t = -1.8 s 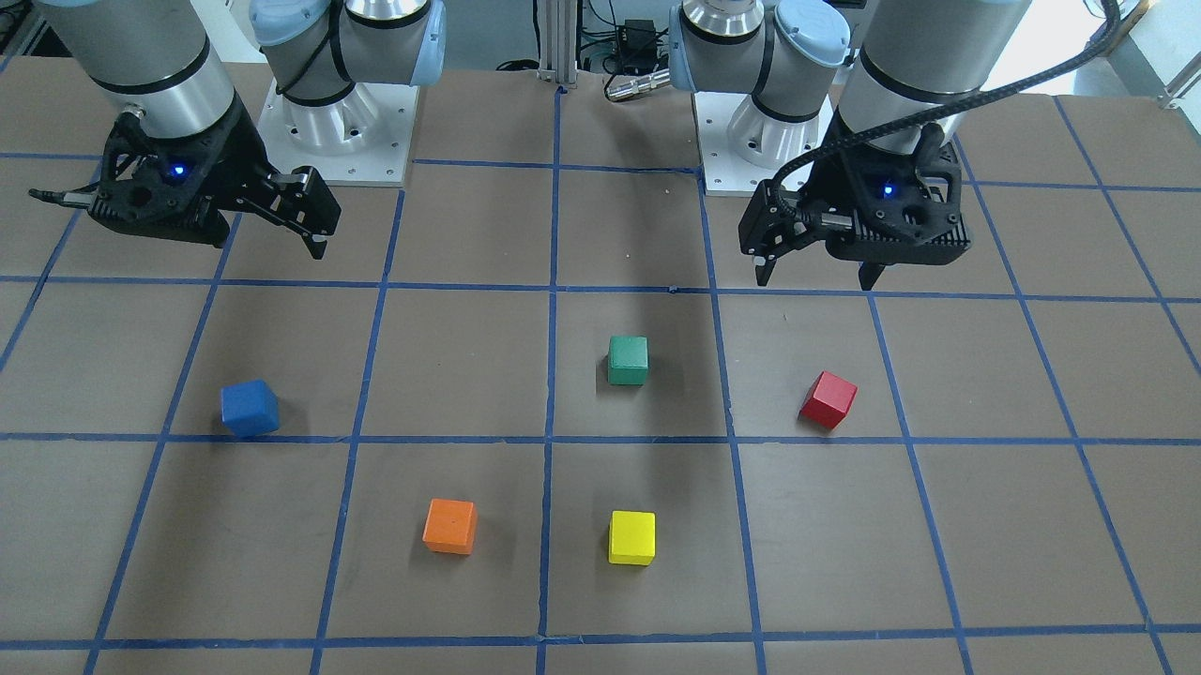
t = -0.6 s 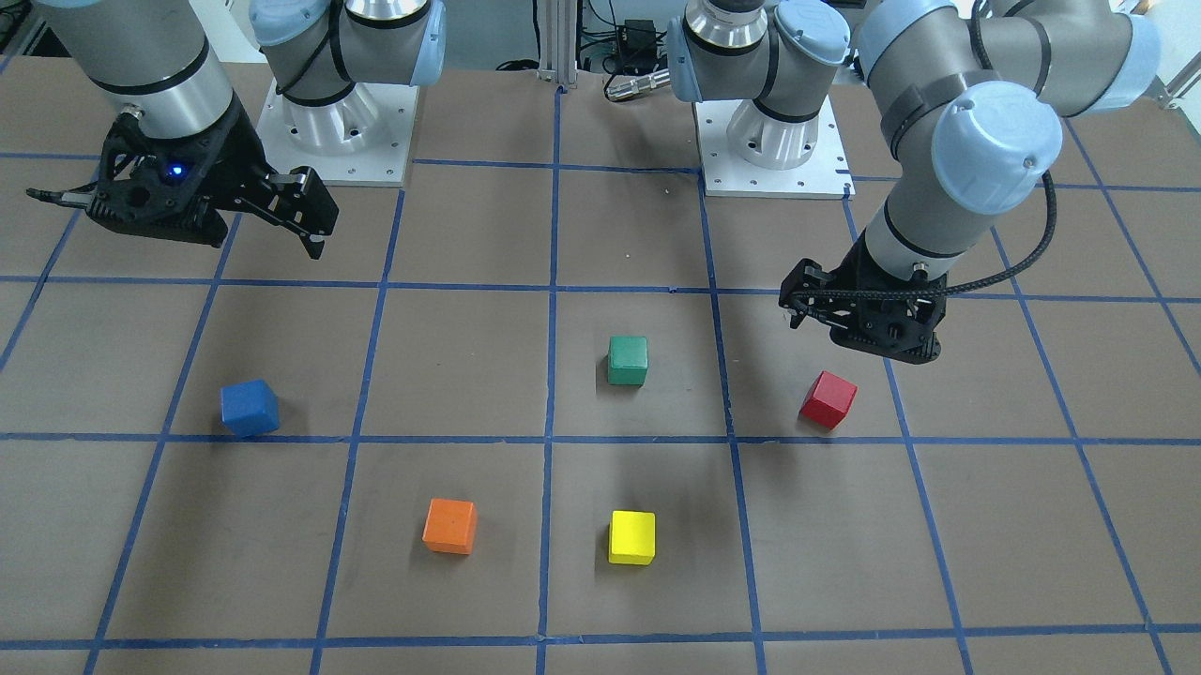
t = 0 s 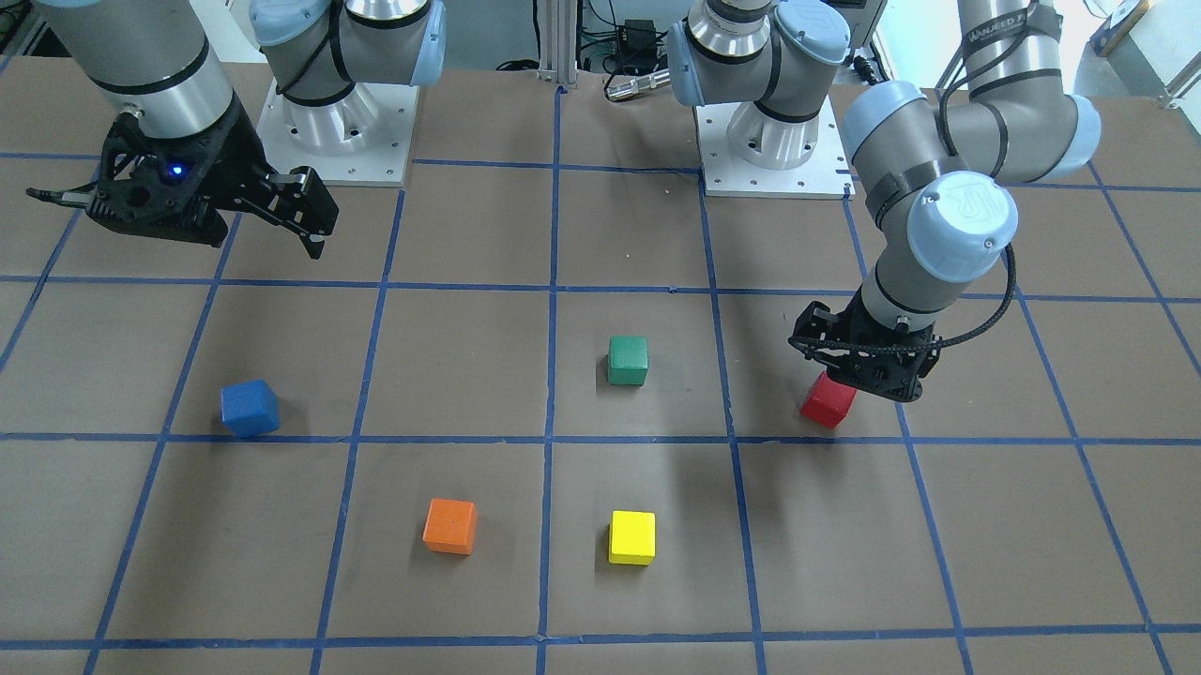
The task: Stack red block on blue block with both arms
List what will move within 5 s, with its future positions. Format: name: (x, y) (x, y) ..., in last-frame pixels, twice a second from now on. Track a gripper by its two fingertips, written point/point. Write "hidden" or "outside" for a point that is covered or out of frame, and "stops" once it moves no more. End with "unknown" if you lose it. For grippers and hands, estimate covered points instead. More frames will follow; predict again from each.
red block: (828, 399) (828, 401) (828, 402) (808, 403) (728, 403) (658, 407) (608, 418) (558, 429) stops
robot's left gripper: (880, 374)/(811, 354) (865, 396)/(800, 375) (855, 395)/(796, 376) (850, 401)/(812, 390) (789, 395)/(748, 388) (659, 387)/(616, 385) (581, 396)/(540, 397) (573, 414)/(533, 415) (635, 414)/(562, 415) (815, 364)/(728, 360) (882, 298)/(787, 292)

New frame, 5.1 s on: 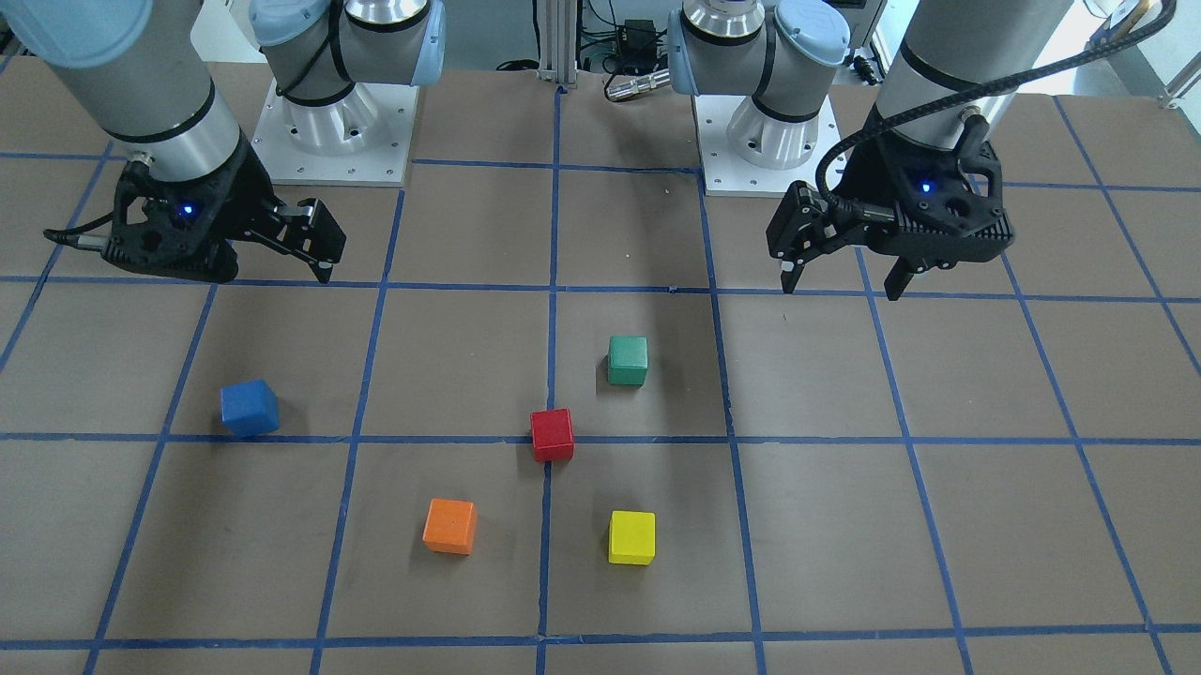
red block: (552, 435) (552, 435) (552, 435) (552, 435) (552, 435) (552, 435) (552, 435) (545, 434) (485, 422) (426, 410) (366, 399)
robot's left gripper: (883, 295)/(789, 289) (891, 278)/(797, 273) stops
robot's right gripper: (326, 278)/(238, 268) (381, 334)/(298, 331) (472, 365)/(391, 363) (538, 385)/(463, 383) (559, 405)/(487, 404) (577, 422)/(508, 423) (581, 425)/(513, 426) (588, 432)/(524, 434) (572, 434)/(532, 436) (515, 429)/(470, 427) (392, 396)/(344, 395)

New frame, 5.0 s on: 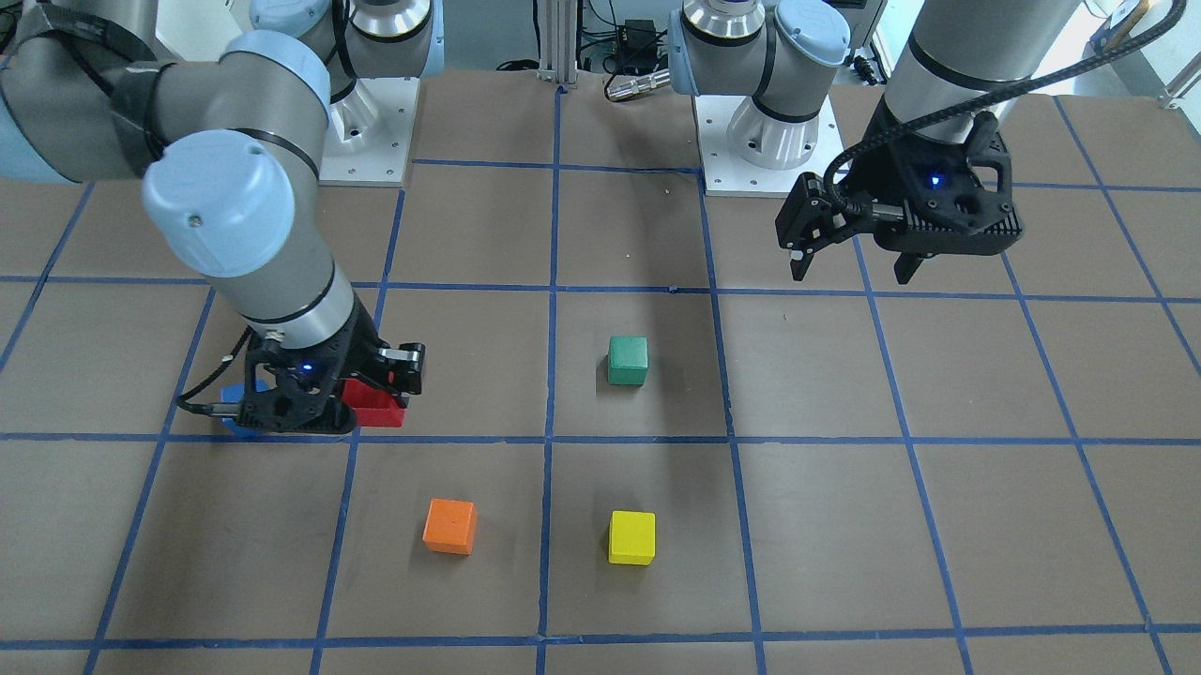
red block: (372, 399) (312, 392) (253, 384) (210, 381) (217, 388) (224, 396) stops
robot's right gripper: (403, 399)/(355, 397) (304, 374)/(256, 376) (256, 372)/(207, 378) (239, 376)/(191, 383) (244, 385)/(197, 391) (248, 390)/(202, 399) (255, 389)/(210, 399) (254, 388)/(209, 398) (254, 389)/(209, 398) (255, 389)/(210, 399) (261, 386)/(196, 399)

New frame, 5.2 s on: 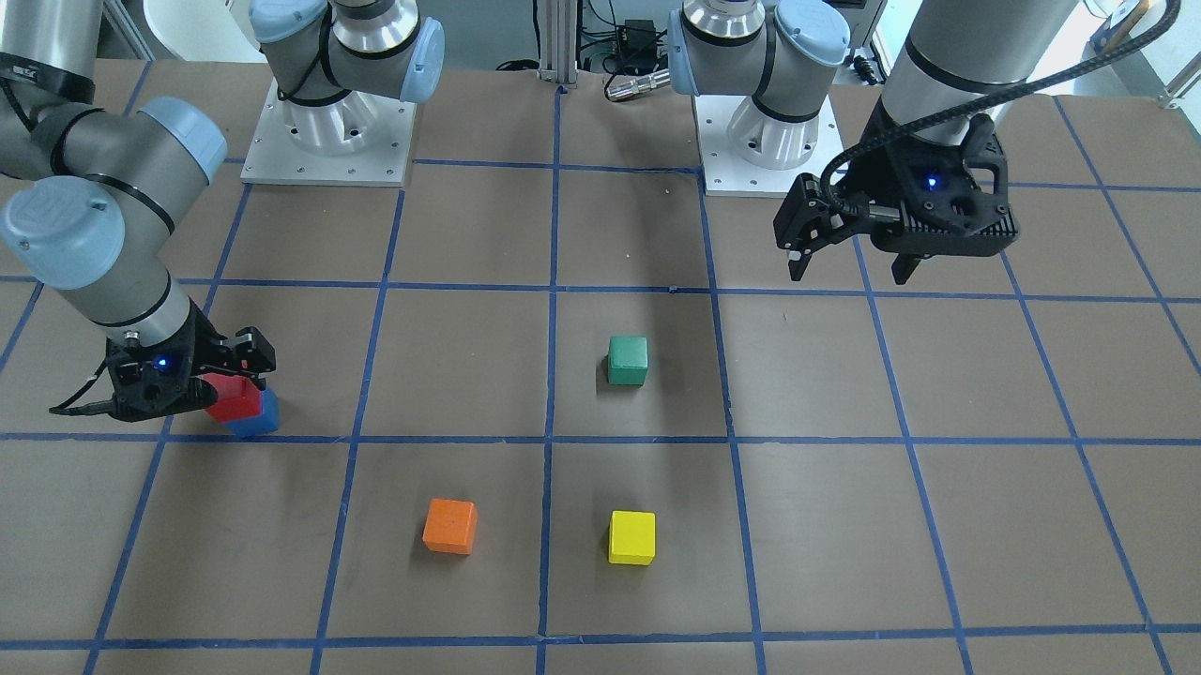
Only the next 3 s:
robot's right gripper: (259, 385)/(187, 399) (235, 364)/(150, 374) (212, 314)/(116, 316) (257, 302)/(161, 297) (316, 293)/(223, 284) stops

